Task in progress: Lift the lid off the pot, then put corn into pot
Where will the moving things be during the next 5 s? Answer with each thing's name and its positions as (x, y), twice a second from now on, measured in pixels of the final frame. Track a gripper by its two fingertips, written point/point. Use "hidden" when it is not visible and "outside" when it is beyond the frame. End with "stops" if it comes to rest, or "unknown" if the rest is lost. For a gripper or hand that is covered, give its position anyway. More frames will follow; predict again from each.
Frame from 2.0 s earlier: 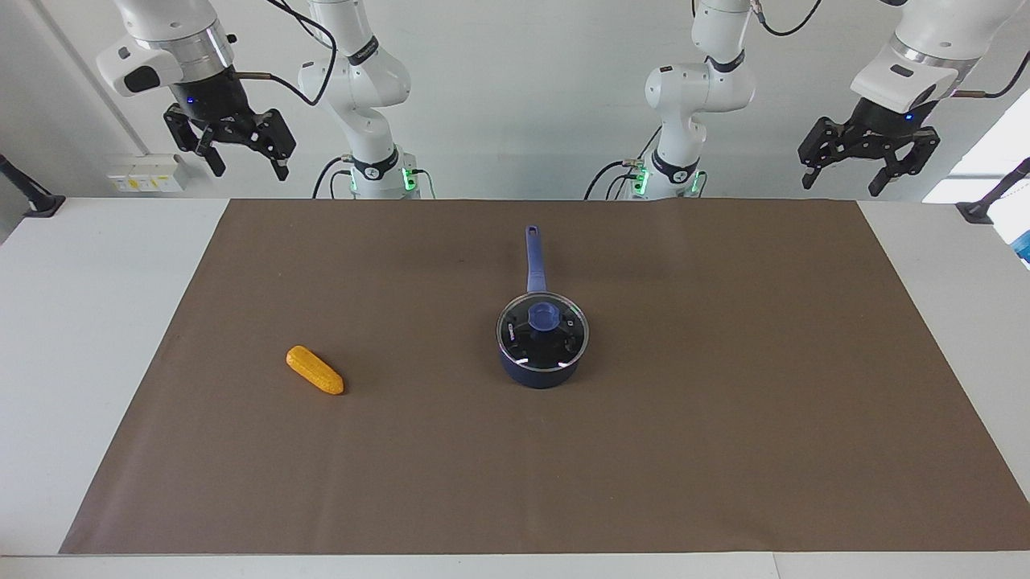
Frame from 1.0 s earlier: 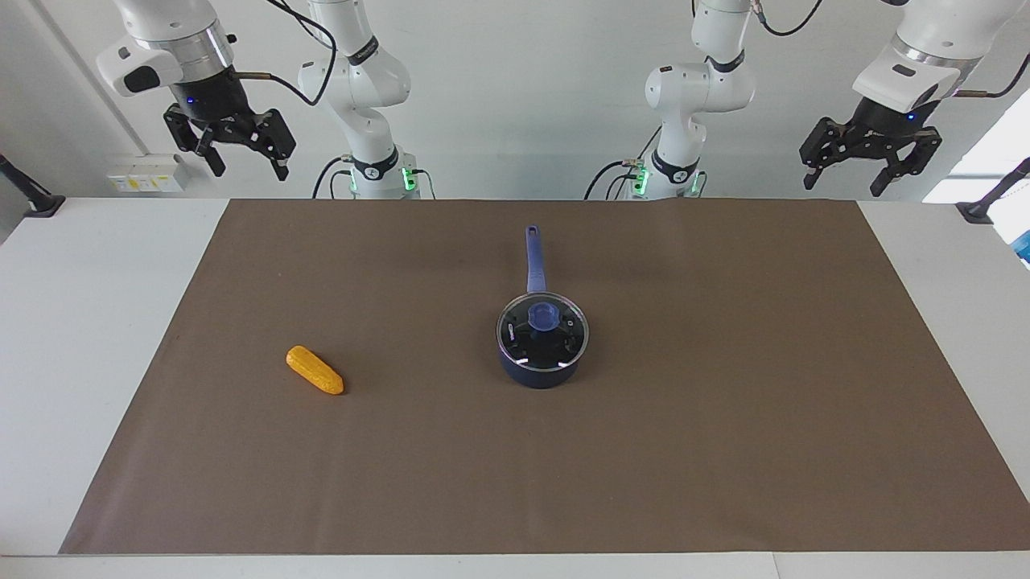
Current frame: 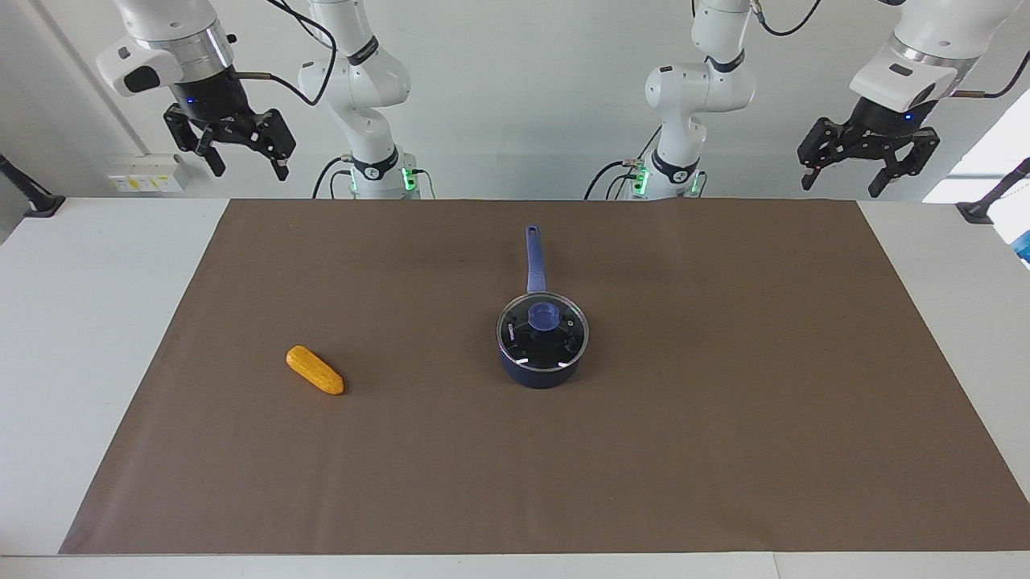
left gripper: (219, 175)/(283, 179) (219, 175)/(283, 179) (219, 175)/(283, 179) (219, 175)/(283, 179) (219, 175)/(283, 179) (219, 175)/(283, 179) (219, 175)/(283, 179) (217, 176)/(280, 179) (216, 179)/(279, 184) (231, 266)/(291, 263) (266, 355)/(320, 333)
right gripper: (806, 188)/(874, 196) (806, 188)/(874, 196) (798, 188)/(866, 197) (781, 188)/(849, 198) (771, 187)/(839, 198) (714, 195)/(780, 209) (611, 242)/(674, 255) (539, 290)/(596, 298) (521, 311)/(578, 315) (515, 320)/(571, 322) (516, 321)/(569, 323)

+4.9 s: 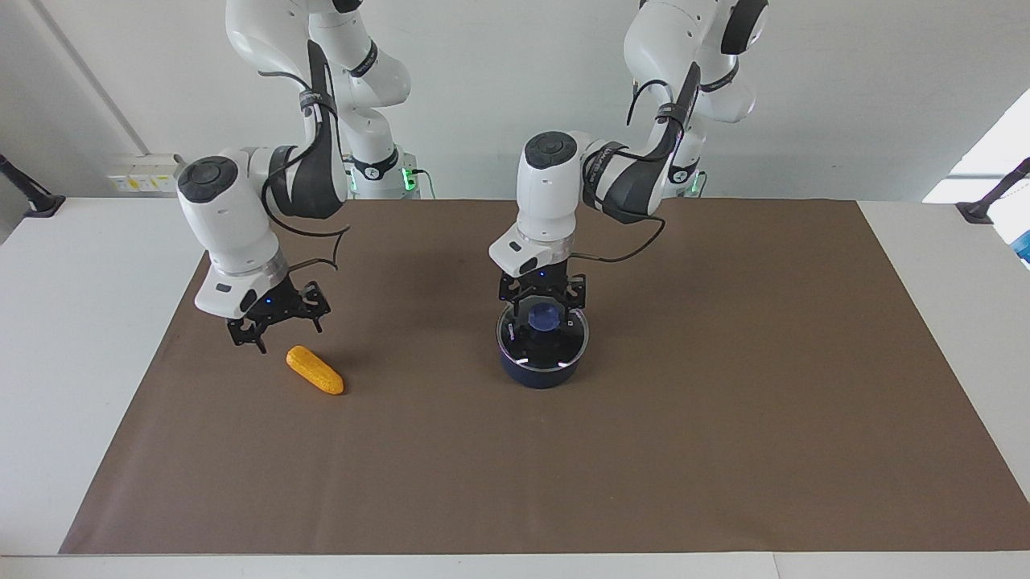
yellow corn cob: (315, 370) (315, 370) (318, 372) (313, 375) (330, 356) (396, 314) (473, 309) (531, 325) (542, 332) (542, 338) (537, 342)
glass lid with blue knob: (542, 330) (542, 330) (546, 330) (551, 325) (604, 332) (699, 354) (739, 358) (780, 359) (775, 355) stops
left gripper: (264, 352)/(319, 331) (277, 370)/(327, 342) (293, 374)/(325, 353) (296, 377)/(318, 361) (315, 354)/(339, 343) (383, 306)/(410, 304) (462, 300)/(487, 300) (521, 312)/(546, 312) (533, 319)/(558, 319) (533, 325)/(558, 324) (515, 329)/(552, 328)
right gripper: (515, 322)/(570, 323) (523, 319)/(563, 320) (530, 315)/(565, 317) (536, 307)/(571, 308) (589, 313)/(625, 314) (686, 336)/(723, 338) (730, 342)/(767, 346) (772, 344)/(807, 349) (766, 342)/(804, 349) (760, 341)/(805, 348) (768, 336)/(821, 343)

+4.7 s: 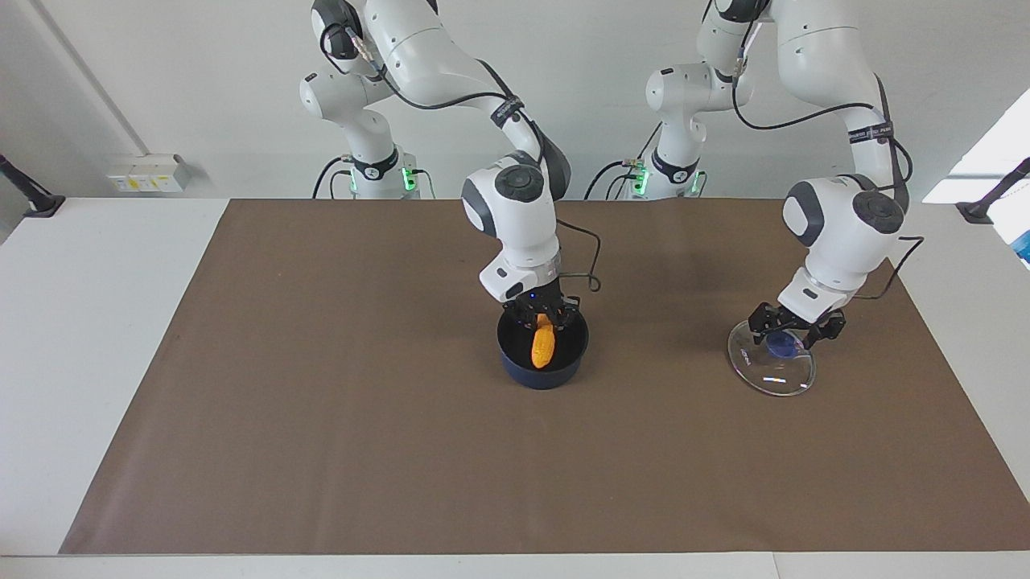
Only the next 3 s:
left gripper: (533, 328)/(558, 326) (502, 330)/(547, 328) (420, 318)/(477, 316) (302, 281)/(363, 279) (259, 241)/(322, 238) (228, 207)/(291, 205) (219, 178)/(285, 176)
right gripper: (758, 341)/(806, 347) (775, 333)/(832, 340) (789, 292)/(855, 301) (796, 223)/(866, 233) (799, 198)/(869, 207) (801, 193)/(869, 201) (806, 193)/(873, 200)

